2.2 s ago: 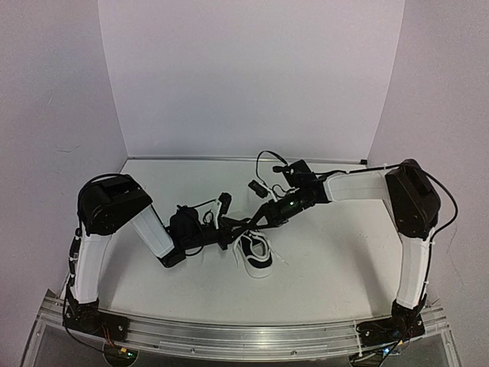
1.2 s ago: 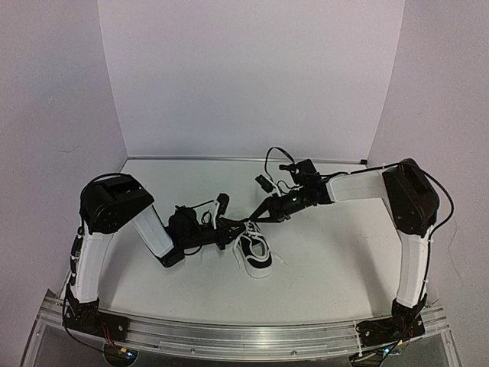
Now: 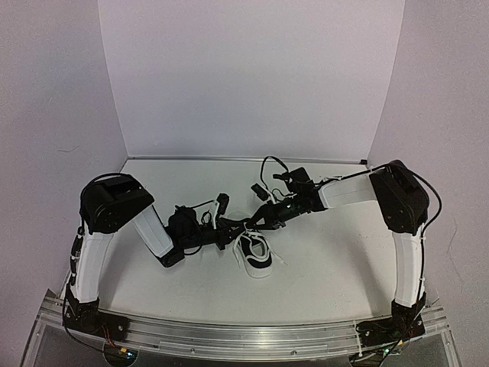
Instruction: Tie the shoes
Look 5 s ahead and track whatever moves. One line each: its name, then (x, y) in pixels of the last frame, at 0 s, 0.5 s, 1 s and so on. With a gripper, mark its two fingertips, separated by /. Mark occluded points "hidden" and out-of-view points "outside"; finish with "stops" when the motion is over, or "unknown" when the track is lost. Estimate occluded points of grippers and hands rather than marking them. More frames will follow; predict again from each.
left gripper: (246, 227)/(245, 223) (245, 227)/(244, 223) (240, 225)/(239, 223) (228, 223)/(220, 215) (237, 225)/(229, 216) (242, 226)/(236, 217) (239, 228)/(237, 224) (235, 229)/(234, 227) (232, 229)/(231, 227) stops
right gripper: (247, 228)/(241, 221) (248, 228)/(246, 225) (248, 224)/(247, 222) (248, 224)/(248, 222) (248, 224)/(248, 222) (249, 224)/(248, 222) (252, 225)/(251, 222) (257, 225)/(256, 223) (262, 226)/(261, 224) (271, 231)/(270, 228) (261, 242)/(260, 241)

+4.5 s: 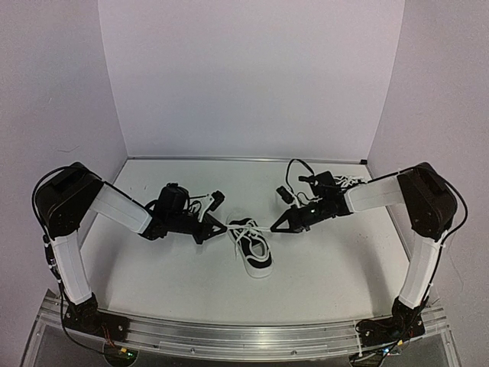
right gripper: (271, 231)/(270, 229) (260, 243)/(259, 242) (253, 243)/(251, 244) (272, 243)/(269, 239) (269, 253)/(264, 250) (268, 226)/(265, 222) (265, 225)/(263, 221) (260, 230)/(258, 227) (253, 233)/(253, 231) (253, 233)/(252, 231) (262, 232)/(261, 230)

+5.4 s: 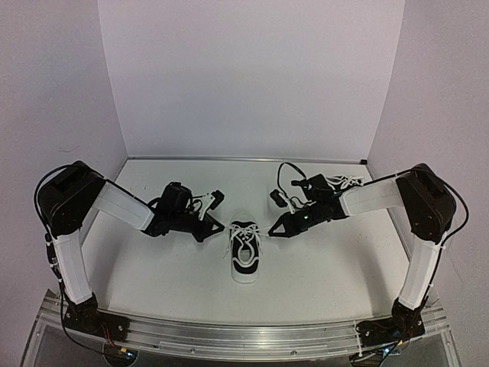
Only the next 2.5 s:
left gripper: (225, 229)/(225, 227) (223, 231)/(223, 229) (223, 229)/(223, 227) (222, 200)/(222, 198) (218, 201)/(218, 199) (210, 242)/(210, 239)
right gripper: (269, 236)/(268, 232) (271, 237)/(270, 235) (272, 234)/(272, 231) (278, 197)/(277, 194) (281, 193)/(281, 190) (284, 234)/(283, 231)

